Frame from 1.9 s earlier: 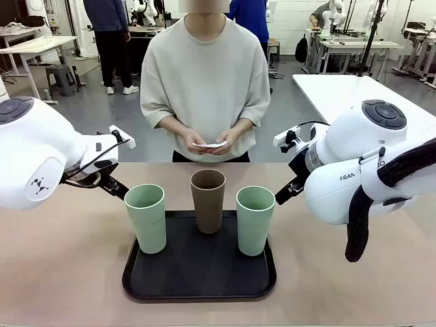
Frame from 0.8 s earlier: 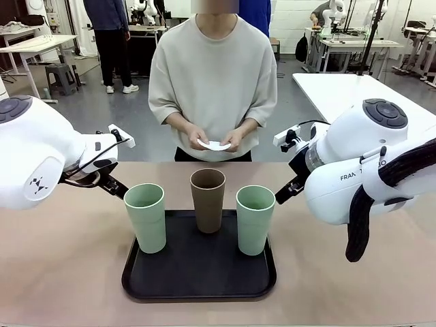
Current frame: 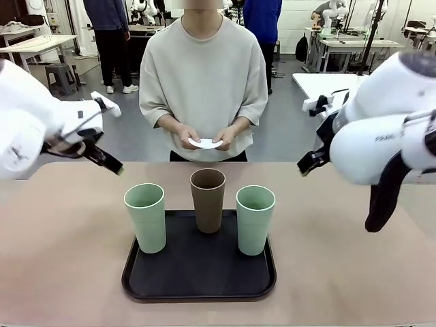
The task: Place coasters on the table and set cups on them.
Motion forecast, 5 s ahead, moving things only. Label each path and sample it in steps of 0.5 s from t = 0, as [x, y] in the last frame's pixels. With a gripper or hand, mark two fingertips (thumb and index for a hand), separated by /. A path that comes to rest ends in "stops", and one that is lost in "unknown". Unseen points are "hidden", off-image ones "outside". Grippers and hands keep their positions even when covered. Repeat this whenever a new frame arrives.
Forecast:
white scalloped coaster: [208, 144] [208, 143] [207, 142] [206, 142] [206, 141] [206, 142] [206, 141] [206, 142] [205, 141] [205, 141] [224, 141]
white scalloped coaster: [202, 144] [202, 143] [201, 142] [201, 141] [201, 140] [201, 141] [200, 141] [200, 142] [198, 141] [198, 140] [195, 137]
hand on the left: [200, 141]/[199, 146] [199, 140]/[198, 146] [198, 139]/[198, 145] [198, 139]/[198, 145] [198, 138]/[198, 144] [198, 139]/[198, 145] [197, 139]/[198, 144] [195, 139]/[197, 145] [193, 139]/[196, 145] [192, 139]/[195, 144] [188, 135]/[195, 140]
hand on the right: [213, 141]/[215, 146] [212, 140]/[214, 146] [212, 139]/[213, 145] [211, 139]/[213, 145] [212, 138]/[213, 144] [212, 139]/[213, 145] [212, 139]/[211, 144] [212, 139]/[211, 145] [213, 139]/[210, 145] [213, 138]/[210, 144] [232, 139]/[227, 145]
robot's left gripper: [119, 172]/[95, 158] [79, 196]/[54, 180] [60, 203]/[33, 186] [62, 207]/[36, 189] [72, 209]/[46, 204] [67, 152]/[54, 182] [17, 137]/[12, 174] outside outside stops
robot's right gripper: [331, 162]/[303, 173] [357, 186]/[325, 201] [372, 188]/[335, 205] [369, 188]/[333, 206] [357, 195]/[323, 204] [350, 176]/[334, 156] [400, 206]/[398, 175] [435, 228]/outside outside stops

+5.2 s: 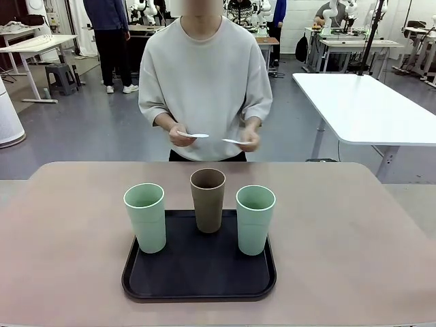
white scalloped coaster: [236, 142] [316, 179] [322, 189] stops
white scalloped coaster: [193, 135] [193, 134] [193, 134] [196, 136] [194, 137] [192, 138] [191, 139] [198, 139] [202, 139] stops
hand on the left: [186, 133]/[195, 138] [186, 132]/[195, 138] [187, 131]/[195, 137] [189, 134]/[198, 139] [187, 135]/[195, 140] [186, 136]/[193, 141] [186, 137]/[192, 142] [192, 138]/[198, 143] [196, 138]/[202, 142] stops
hand on the right: [245, 140]/[239, 145] [317, 176]/[324, 171] [324, 187]/[332, 179] [260, 148]/[265, 153] [238, 144]/[240, 148] [216, 140]/[216, 144] [200, 136]/[197, 141] [206, 137]/[203, 141] [211, 136]/[207, 141] stops
robot's right gripper: outside outside outside outside outside outside [385, 201]/[386, 191] [321, 185]/[323, 198] [319, 182]/[318, 203] [317, 181]/[318, 202] [311, 187]/[326, 216]

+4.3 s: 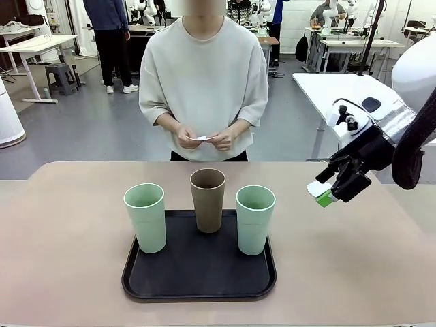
robot's right gripper: [319, 182]/[319, 203] [314, 184]/[322, 209] [306, 186]/[318, 215] [300, 202]/[307, 228] [297, 206]/[308, 230] [298, 204]/[308, 227] [294, 206]/[305, 230] [281, 207]/[290, 232] [273, 209]/[281, 233] [267, 209]/[274, 233] [262, 213]/[269, 236]

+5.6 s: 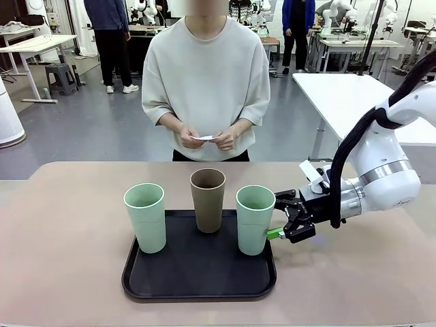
light green cup: [255, 219] [253, 219] [252, 220] [252, 220] [252, 220] [252, 217] [261, 190] [274, 152] [282, 139] [290, 125] [316, 112]
robot's right gripper: [259, 211]/[266, 235] [252, 211]/[260, 235] [249, 215]/[257, 238] [246, 218]/[254, 242] [239, 228]/[242, 236] [238, 227]/[242, 236] [249, 196]/[254, 215] [265, 146]/[268, 161] [272, 138]/[274, 152] [270, 137]/[272, 151] [313, 111]/[315, 121]

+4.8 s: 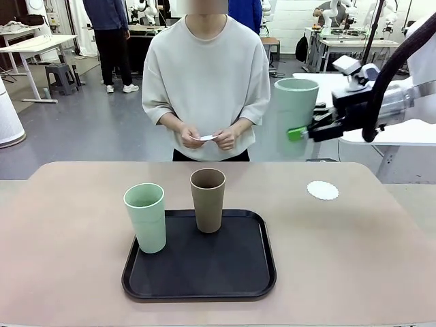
light green cup: [295, 117] [347, 104] [354, 120] [355, 127] [353, 129] [349, 137] [340, 152] [337, 161] [337, 162] [336, 166] [335, 167]
robot's right gripper: [286, 122]/[290, 134] [338, 111]/[340, 121] [348, 128]/[349, 138] [343, 133]/[345, 141] [343, 133]/[344, 141] [340, 144]/[341, 152] [330, 156]/[333, 164] [327, 165]/[331, 174] [327, 165]/[331, 174] [324, 172]/[332, 182] [322, 171]/[331, 184]

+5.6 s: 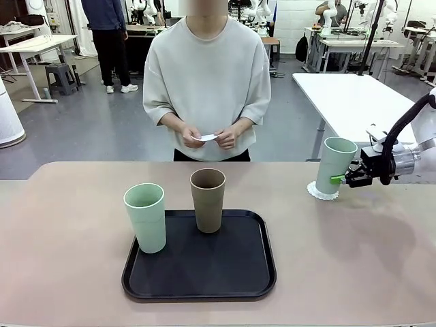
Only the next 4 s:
robot's right gripper: [323, 167]/[330, 180] [323, 166]/[329, 178] [321, 167]/[327, 178] [319, 168]/[325, 179] [320, 168]/[327, 179] [320, 168]/[327, 181] [321, 169]/[328, 181] [325, 173]/[333, 185] [332, 172]/[339, 183]

